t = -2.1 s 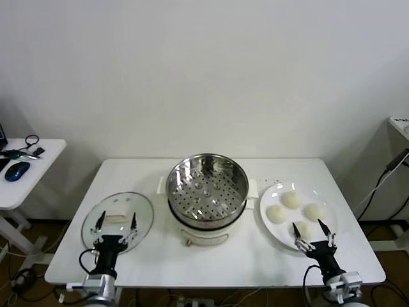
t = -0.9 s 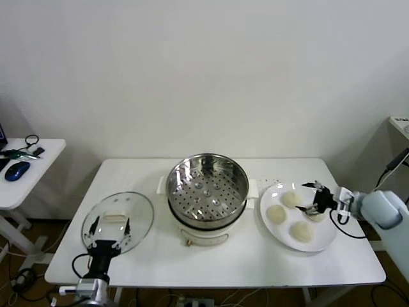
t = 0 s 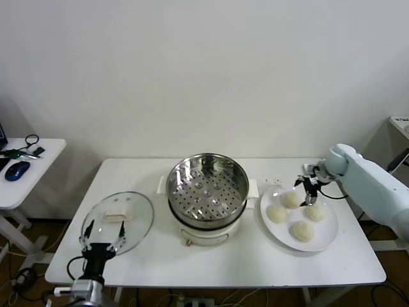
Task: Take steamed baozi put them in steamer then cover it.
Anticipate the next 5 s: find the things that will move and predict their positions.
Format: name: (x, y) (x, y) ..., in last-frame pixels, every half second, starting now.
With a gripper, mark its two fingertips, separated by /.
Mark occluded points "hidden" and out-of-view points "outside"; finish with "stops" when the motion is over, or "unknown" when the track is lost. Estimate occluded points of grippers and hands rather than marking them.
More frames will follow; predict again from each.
white baozi: (292, 200) (292, 200) (291, 199) (289, 193) (278, 171) (248, 152) (218, 159) (211, 166) (210, 171) (208, 177) (208, 177)
robot's left gripper: (92, 220)/(121, 221) (92, 223)/(121, 223) (93, 224)/(121, 225) stops
robot's right gripper: (297, 188)/(302, 208) (293, 190)/(299, 209) (292, 192)/(297, 208) (291, 185)/(297, 200) (271, 155)/(282, 169) (234, 145)/(251, 154) (205, 161)/(223, 164) (201, 175)/(219, 176) (198, 177)/(220, 177) (205, 166)/(228, 168) (243, 156)/(260, 174)

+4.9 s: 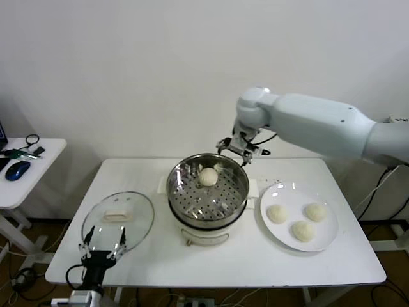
white baozi: (277, 214) (277, 214) (277, 214) (277, 214) (277, 212) (278, 201) (279, 191) (257, 158) (216, 165) (193, 184) (190, 194)
robot's right gripper: (233, 155)/(252, 170) (272, 170)/(282, 191) (280, 193)/(287, 213) (280, 201)/(286, 222) (277, 205)/(282, 224) (279, 204)/(283, 221) (279, 177)/(283, 193) (250, 147)/(254, 165) (211, 160)/(215, 177) (194, 179)/(198, 197) (192, 183)/(197, 203)

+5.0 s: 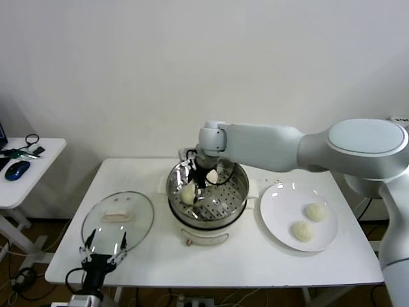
white baozi: (303, 231) (303, 231) (303, 231) (303, 231) (303, 231) (303, 231) (301, 230) (292, 205) (269, 201) (243, 204) (217, 207)
robot's left gripper: (95, 229)/(124, 231) (94, 230)/(124, 233) (96, 230)/(126, 233) (95, 232)/(125, 235) (95, 234)/(125, 237) (96, 236)/(125, 238) (96, 235)/(126, 237) (96, 237)/(126, 239) (96, 238)/(126, 240) (99, 235)/(129, 238) (101, 236)/(131, 239)
robot's right gripper: (192, 183)/(197, 203) (204, 173)/(211, 194) (252, 174)/(261, 196) (291, 199)/(300, 222) (304, 218)/(314, 240) (302, 221)/(311, 243) (300, 222)/(309, 241) (287, 197)/(300, 213) (254, 169)/(273, 178) (216, 183)/(238, 185) (204, 207)/(226, 207)

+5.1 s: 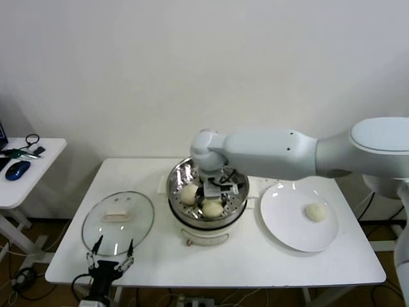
white baozi: (316, 212) (316, 212) (316, 212) (316, 212) (316, 212) (316, 212) (316, 212) (314, 211) (308, 199) (284, 171) (261, 177)
robot's left gripper: (102, 235)/(131, 238) (101, 235)/(130, 238) (102, 233)/(131, 237) (108, 228)/(137, 232) (101, 229)/(131, 233) (100, 233)/(130, 236) (101, 235)/(131, 238) (101, 236)/(131, 239) (102, 236)/(131, 240) (110, 234)/(139, 238) (113, 235)/(142, 241)
robot's right gripper: (203, 210)/(225, 209) (201, 209)/(226, 208) (216, 178)/(241, 184) (272, 166)/(290, 184) (307, 184)/(318, 205) (321, 200)/(331, 220) (319, 202)/(327, 222) (314, 204)/(321, 222) (310, 194)/(315, 211) (280, 156)/(283, 173) (242, 154)/(246, 172)

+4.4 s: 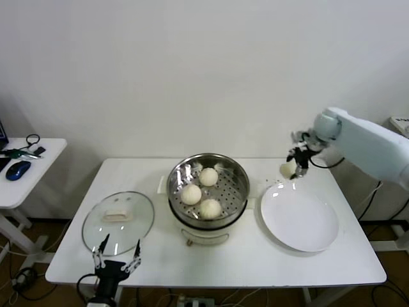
white baozi: (289, 169) (266, 176) (243, 182) (225, 187) (226, 188) stops
robot's left gripper: (108, 234)/(138, 238) (113, 236)/(142, 242) (111, 235)/(140, 241) (110, 237)/(139, 243) (109, 237)/(138, 242) (110, 235)/(139, 240) (109, 227)/(139, 232) (108, 217)/(137, 222) (99, 206)/(128, 214) (113, 204)/(127, 220) (118, 203)/(123, 219)
robot's right gripper: (287, 162)/(291, 179) (249, 152)/(252, 169) (226, 168)/(230, 185) (227, 181)/(232, 198) (228, 181)/(234, 201) (228, 170)/(233, 190) (229, 149)/(229, 172) (245, 138)/(233, 157) (277, 150)/(258, 163) (302, 174)/(281, 181) (310, 189)/(288, 195)

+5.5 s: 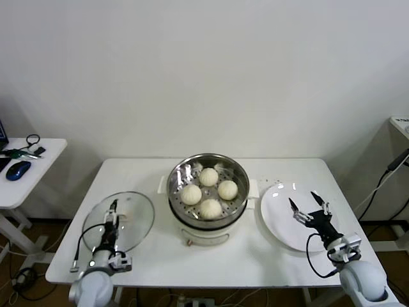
glass lid with white handle: (118, 223) (118, 223) (118, 223) (112, 221) (105, 219) (115, 208) (129, 195) (163, 185) (196, 178) (203, 182) (208, 185)
robot's left gripper: (117, 200)/(119, 216) (115, 194)/(118, 210) (116, 198)/(118, 207) (117, 202)/(117, 203) (107, 198)/(108, 199) (95, 185)/(95, 186) (118, 169)/(119, 171) (161, 159)/(161, 161) (196, 151)/(196, 153) (206, 155)/(206, 157) (209, 159)/(209, 161)
robot's right gripper: (312, 194)/(289, 199) (312, 196)/(289, 202) (306, 199)/(285, 206) (305, 200)/(284, 207) (306, 199)/(284, 206) (306, 197)/(284, 204) (305, 195)/(284, 203) (308, 196)/(286, 203) (310, 198)/(289, 205) stops

